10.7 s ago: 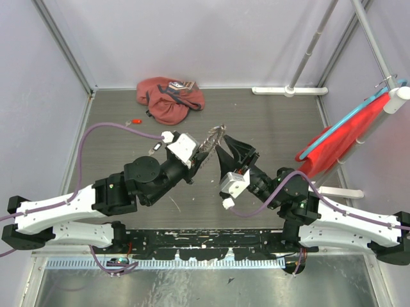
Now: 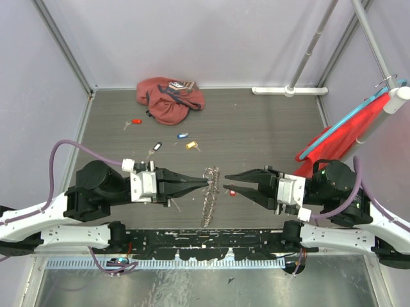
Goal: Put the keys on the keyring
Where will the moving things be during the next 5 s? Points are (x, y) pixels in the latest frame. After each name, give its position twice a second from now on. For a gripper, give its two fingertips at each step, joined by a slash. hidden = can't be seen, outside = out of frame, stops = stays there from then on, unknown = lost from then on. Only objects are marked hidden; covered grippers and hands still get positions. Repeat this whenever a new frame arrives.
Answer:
robot's left gripper: (208, 181)/(208, 181) (208, 182)/(208, 182) (210, 183)/(210, 183) (210, 183)/(210, 183) (210, 183)/(210, 183) (207, 177)/(207, 184) (218, 182)/(218, 189) (220, 182)/(221, 191) (224, 184)/(224, 191) (225, 187)/(225, 188) (223, 182)/(223, 182)
robot's right gripper: (221, 184)/(222, 177) (215, 183)/(216, 175) (213, 184)/(214, 177) (210, 188)/(211, 181) (209, 185)/(209, 185) (219, 183)/(219, 183) (223, 187)/(223, 187) (226, 187)/(226, 187) (226, 187)/(226, 187) (225, 189)/(225, 189) (227, 187)/(227, 181)

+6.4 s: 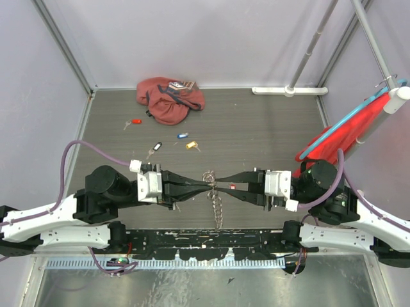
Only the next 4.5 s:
robot's left gripper: (212, 185)/(212, 185) (213, 186)/(213, 186) (213, 188)/(213, 188) (214, 189)/(214, 189) (215, 189)/(215, 189) (215, 188)/(215, 189) (212, 181)/(213, 189) (220, 183)/(221, 191) (223, 182)/(224, 189) (224, 185)/(224, 185)
robot's right gripper: (212, 187)/(213, 180) (212, 187)/(212, 182) (212, 189)/(212, 182) (213, 190)/(213, 179) (213, 189)/(213, 185) (214, 188)/(214, 188) (223, 186)/(223, 186) (227, 187)/(227, 187) stops

